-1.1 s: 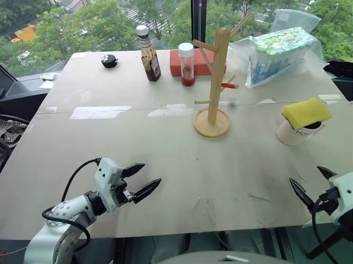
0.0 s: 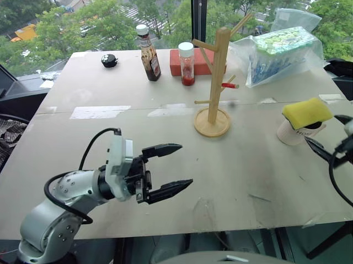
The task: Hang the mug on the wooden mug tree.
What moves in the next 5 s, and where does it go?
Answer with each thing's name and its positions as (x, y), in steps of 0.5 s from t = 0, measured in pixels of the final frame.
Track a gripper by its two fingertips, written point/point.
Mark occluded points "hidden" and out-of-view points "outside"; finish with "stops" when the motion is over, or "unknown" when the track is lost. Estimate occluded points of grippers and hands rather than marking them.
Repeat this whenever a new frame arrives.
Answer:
yellow sponge: (307, 113) (307, 112) (306, 106) hidden (349, 160) stops
pale pink mug: (300, 127) (300, 126) (302, 126) (302, 126) (301, 125) (301, 125) (300, 124) (294, 122) (288, 121) (277, 118) (244, 105)
left gripper: (183, 146)/(193, 180) (182, 138)/(194, 170) (181, 145)/(195, 177) (181, 141)/(191, 172) (188, 143)/(198, 176) (202, 144)/(213, 182) (205, 144)/(219, 182) (209, 141)/(225, 180) (201, 135)/(219, 168) (179, 128)/(196, 154) (154, 139)/(166, 161)
right gripper: (304, 137)/(334, 116) (286, 121)/(308, 103) (295, 114)/(302, 109) outside (336, 154)/(348, 149) (323, 132)/(350, 123) (314, 129)/(333, 119) (304, 125)/(313, 118) (300, 122)/(302, 117) (289, 111)/(291, 106) (253, 90)/(254, 86)

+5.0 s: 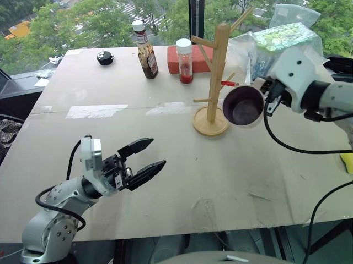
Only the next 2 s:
pale pink mug: (244, 105) (225, 105) (227, 104) (231, 105) (227, 106)
left gripper: (154, 139)/(166, 161) (130, 146)/(142, 170) (123, 147)/(134, 173) (136, 141)/(147, 165) (152, 140)/(165, 159)
right gripper: (253, 90)/(254, 86) (231, 90)/(233, 86) (247, 91)/(258, 76) (264, 118)/(280, 97) (268, 158)/(282, 142)

